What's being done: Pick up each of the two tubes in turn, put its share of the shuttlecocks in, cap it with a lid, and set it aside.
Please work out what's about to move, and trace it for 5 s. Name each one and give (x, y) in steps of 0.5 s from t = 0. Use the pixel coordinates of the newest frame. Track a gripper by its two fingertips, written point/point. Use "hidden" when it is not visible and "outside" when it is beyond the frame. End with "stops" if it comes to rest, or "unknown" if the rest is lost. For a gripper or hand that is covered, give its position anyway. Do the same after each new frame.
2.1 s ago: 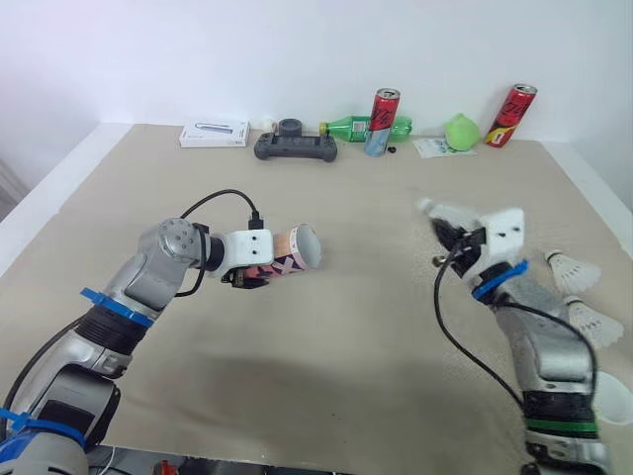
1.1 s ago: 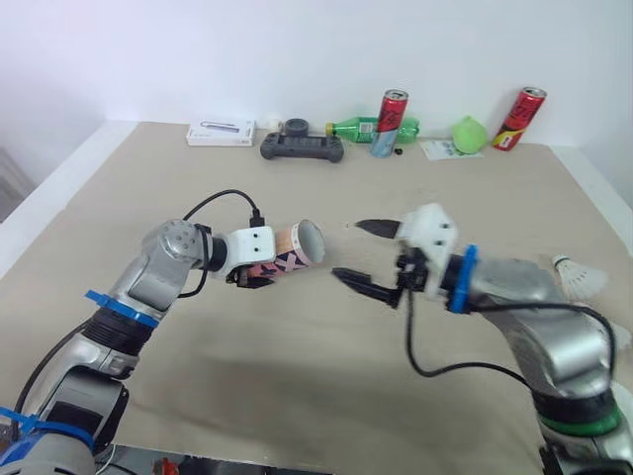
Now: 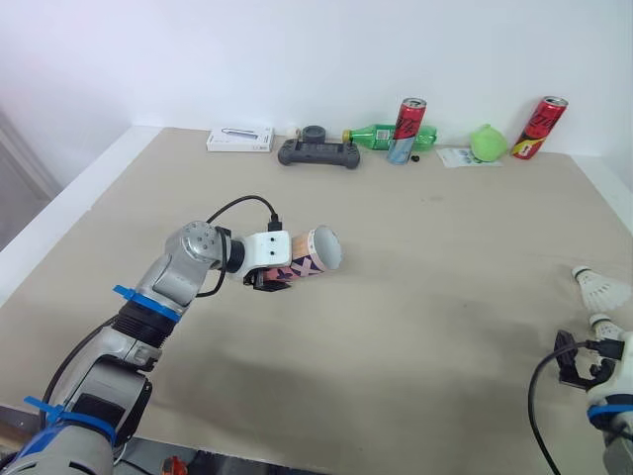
pink patterned tube: (301, 257) (300, 258) (303, 255) (302, 252) (303, 252) (305, 252) (304, 253) (302, 253) (301, 253) (312, 255) (326, 256)
white shuttlecock: (616, 340) hidden (473, 227) (378, 241) hidden hidden hidden hidden hidden hidden hidden
white shuttlecock: (601, 289) (601, 289) (601, 289) (604, 291) (604, 292) (602, 289) (602, 289) (511, 256) (420, 223) hidden hidden
left gripper: (292, 286)/(285, 256) (291, 287)/(284, 257) (294, 285)/(287, 255) (296, 282)/(287, 253) (297, 283)/(288, 253) (298, 283)/(289, 253) (297, 284)/(289, 254) (295, 284)/(287, 254) (294, 284)/(286, 254) (305, 285)/(297, 256) (319, 287)/(311, 257)
right gripper: (584, 333)/(623, 324) (596, 323)/(608, 321) (469, 248)/(478, 243) (360, 255)/(368, 247) (378, 249)/(409, 222) (572, 276)/(615, 271) (578, 287)/(596, 282) (489, 261)/(503, 256) (400, 235)/(409, 230) (373, 236)/(380, 231) (362, 244)/(367, 238)

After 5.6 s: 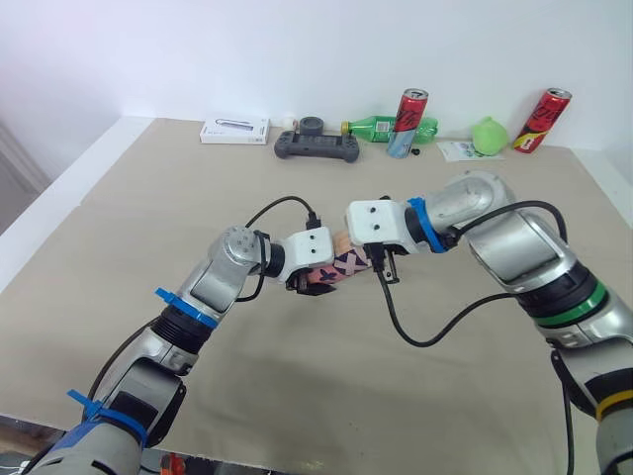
pink patterned tube: (342, 258) (348, 256) (354, 253) (360, 250) (358, 256) (356, 261) (354, 265) (353, 265) (353, 262) (355, 259) (359, 259)
white shuttlecock: hidden hidden hidden (380, 236) (372, 237) (365, 239) (359, 240) (358, 240) (358, 238) (360, 234) (363, 235)
translucent white lid: hidden hidden hidden hidden hidden hidden (622, 407) (612, 408) (546, 336) (418, 225) (365, 217)
left gripper: (336, 289)/(327, 259) (343, 288)/(332, 258) (349, 286)/(337, 257) (356, 285)/(342, 256) (363, 286)/(343, 259) (370, 287)/(344, 262) (376, 288)/(345, 264) (375, 287)/(344, 264) (375, 285)/(344, 261) (377, 281)/(346, 257) (380, 281)/(349, 258)
right gripper: (348, 253)/(351, 247) (357, 249)/(360, 243) (366, 245)/(369, 239) (375, 240)/(378, 235) (460, 297)/(462, 277) (546, 354)/(547, 319) (612, 398)/(613, 356) (604, 394)/(607, 373) (540, 317)/(545, 308) (413, 205)/(418, 195) (358, 198)/(360, 189)

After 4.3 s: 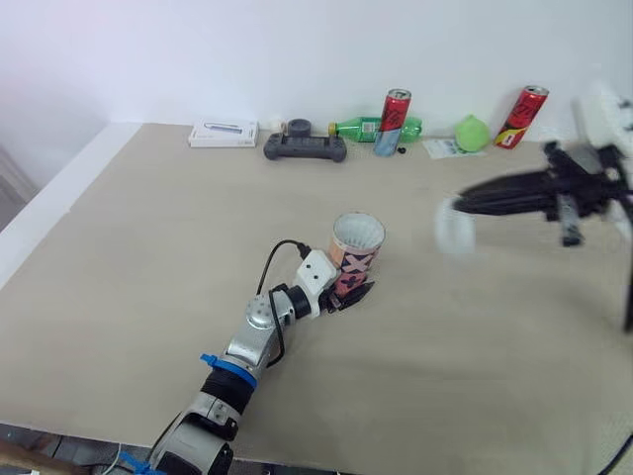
pink patterned tube: (353, 258) (359, 259) (358, 259) (360, 260) (362, 260) (362, 261) (358, 259) (354, 259) (350, 260) (345, 261) (326, 262)
translucent white lid: (455, 228) (362, 222) (370, 211) (370, 221) (370, 230) (369, 232) (364, 229) (360, 229) (356, 231) (351, 234) (329, 234)
left gripper: (375, 281)/(344, 257) (381, 281)/(349, 257) (380, 282)/(348, 258) (381, 283)/(350, 259) (383, 284)/(351, 259) (383, 285)/(352, 260) (380, 284)/(349, 259) (377, 283)/(345, 258) (372, 284)/(341, 259) (368, 285)/(336, 260) (330, 305)/(311, 267)
right gripper: (452, 206)/(458, 195) (355, 204)/(357, 195) (363, 188)/(365, 181) (365, 202)/(367, 195) (367, 215)/(369, 208) (368, 222)/(367, 205) (365, 237)/(358, 194) (355, 238)/(355, 232) (377, 241)/(379, 233) (399, 244)/(404, 234) (344, 302)/(376, 273)

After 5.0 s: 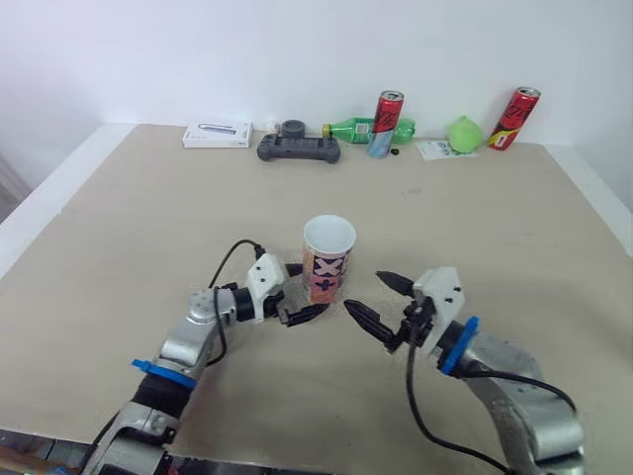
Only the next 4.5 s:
pink patterned tube: (326, 262) (317, 258) (297, 245) (295, 245) (390, 255) (509, 266) (627, 278) (620, 285) (616, 292) (619, 298)
translucent white lid: (329, 234) (319, 229) (298, 215) (295, 214) hidden hidden hidden hidden hidden hidden
left gripper: (330, 305)/(311, 267) (287, 300)/(265, 263) (270, 295)/(245, 261) (270, 291)/(244, 258) (312, 282)/(289, 245) (363, 271)/(344, 231) (415, 261)/(400, 216) (405, 262)/(387, 219) (373, 264)/(351, 226) (276, 268)/(245, 243)
right gripper: (344, 302)/(376, 273) (306, 294)/(335, 268) (284, 283)/(311, 259) (284, 279)/(307, 259) (379, 286)/(393, 265) (496, 294)/(499, 273) (613, 302)/(605, 280) (574, 303)/(605, 300) (512, 299)/(569, 305) (391, 278)/(425, 257)

